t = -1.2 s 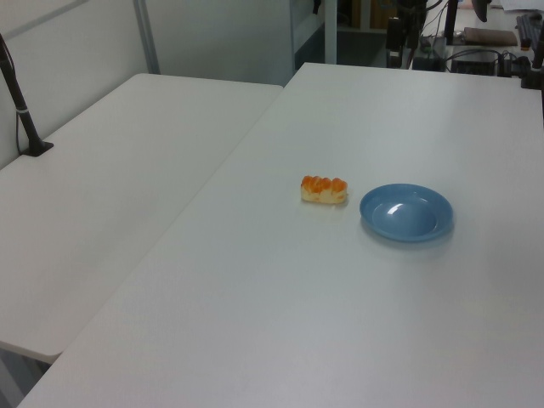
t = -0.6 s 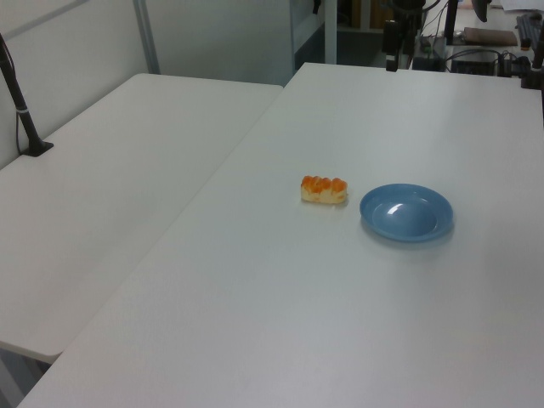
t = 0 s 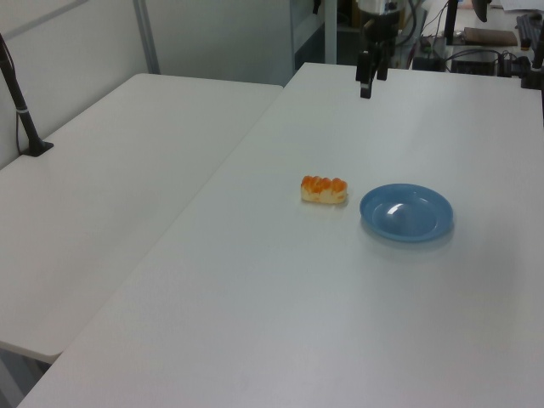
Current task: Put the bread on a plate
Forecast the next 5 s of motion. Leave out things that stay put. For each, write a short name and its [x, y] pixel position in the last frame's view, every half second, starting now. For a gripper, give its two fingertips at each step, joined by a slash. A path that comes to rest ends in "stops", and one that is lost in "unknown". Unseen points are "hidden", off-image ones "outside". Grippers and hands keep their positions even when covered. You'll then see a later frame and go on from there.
orange-topped bread: [324, 190] [324, 190] [324, 190] [324, 190] [324, 187] [336, 177] [387, 180] [406, 203] [403, 208] stops
gripper: [381, 81]/[366, 98] [359, 104]/[344, 121] [341, 137]/[327, 155] [329, 167]/[315, 186] [322, 186]/[313, 198] [328, 168]/[322, 176] [388, 178]/[382, 186] [398, 201]/[393, 210] [400, 198]/[391, 216] [393, 150]/[382, 171] [400, 77]/[388, 95]

